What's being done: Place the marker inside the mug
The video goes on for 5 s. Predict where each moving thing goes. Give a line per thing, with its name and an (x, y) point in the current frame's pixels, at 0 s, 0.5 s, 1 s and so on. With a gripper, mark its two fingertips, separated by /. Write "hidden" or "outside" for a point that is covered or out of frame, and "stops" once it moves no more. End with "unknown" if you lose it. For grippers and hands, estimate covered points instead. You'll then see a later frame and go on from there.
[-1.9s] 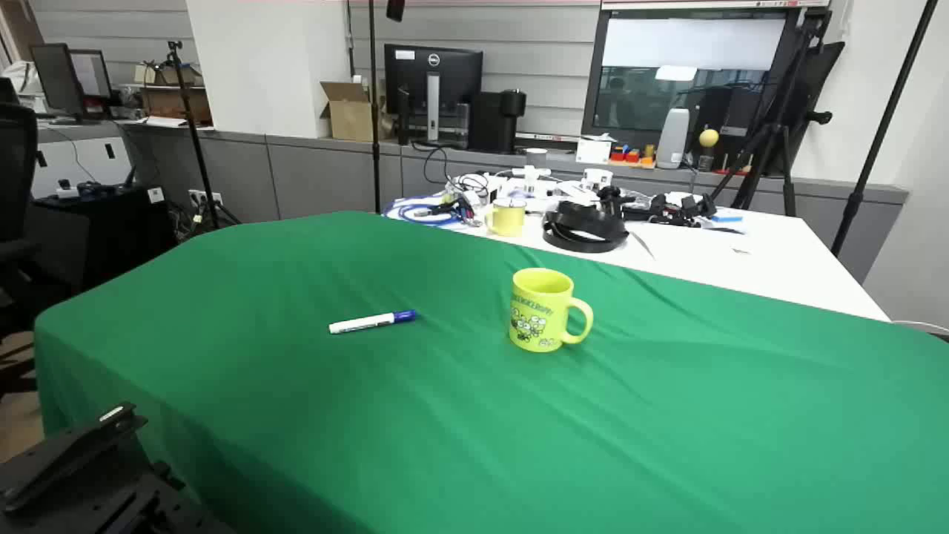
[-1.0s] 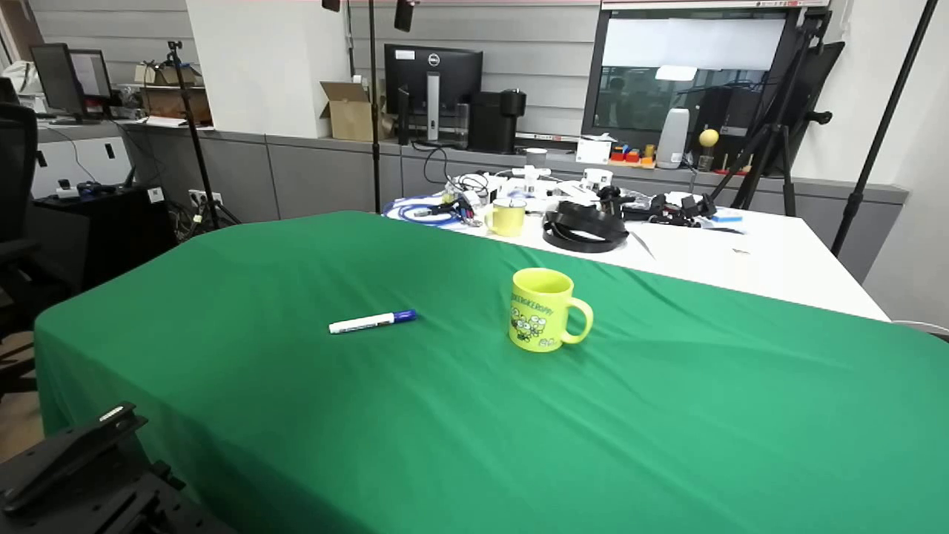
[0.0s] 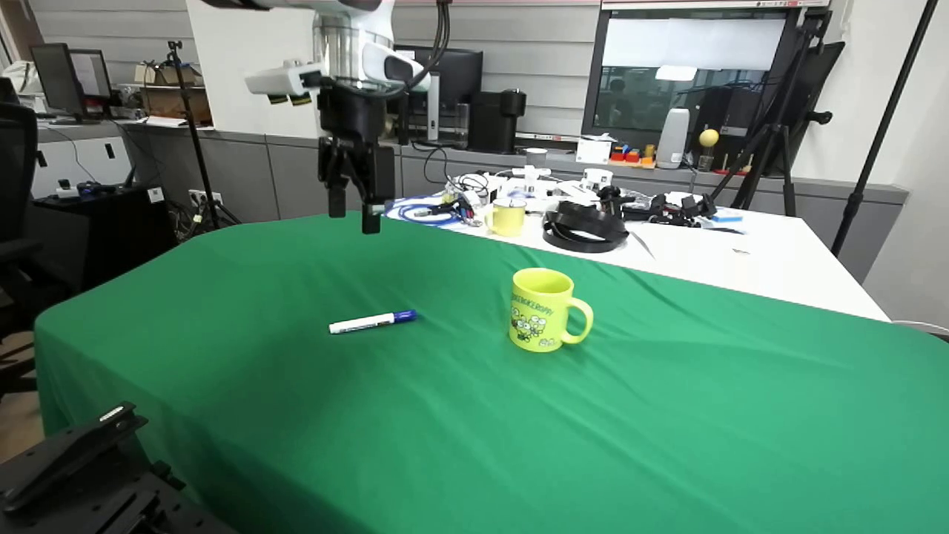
gripper: (370, 230)/(339, 215) (368, 244)/(338, 227) (366, 249)/(335, 232) (367, 267)/(339, 249) (376, 275)/(356, 250) (372, 292)/(356, 264) (373, 309)/(358, 279) (368, 324)/(353, 294) (363, 334)/(351, 312) (361, 326)/(357, 319) (361, 326)/(358, 320)

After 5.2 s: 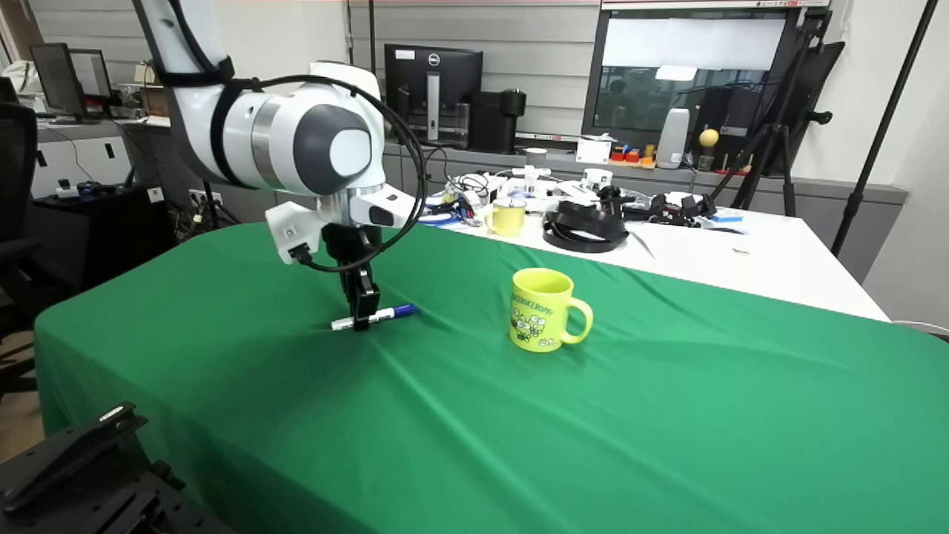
white marker with blue cap: (374, 316) (386, 302) (410, 266) (449, 244) (490, 224) (531, 199) (547, 199) stops
gripper: (362, 326)/(359, 320) (376, 312)/(373, 307) (397, 275)/(394, 270) (438, 220)/(437, 214) (475, 219)/(477, 212) (515, 194)/(520, 188) (533, 191)/(540, 186) stops

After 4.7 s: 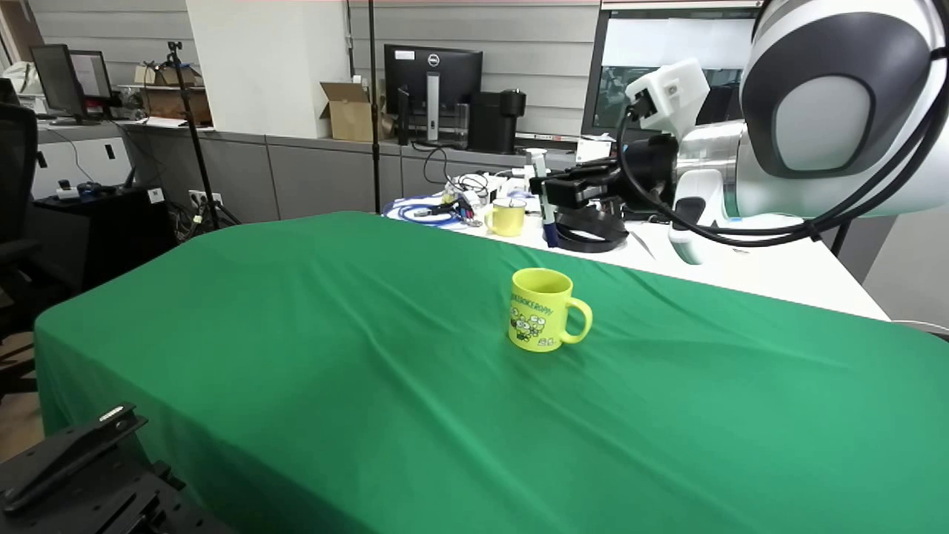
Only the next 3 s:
white marker with blue cap: (546, 202) (544, 206) (545, 228) (545, 252) (547, 268) (543, 287) (538, 297)
gripper: (531, 190)/(538, 186) (530, 196)/(537, 191) (527, 223)/(535, 219) (529, 243)/(536, 239) (532, 256)/(539, 252) (533, 254)/(548, 245) (542, 218)/(576, 202)

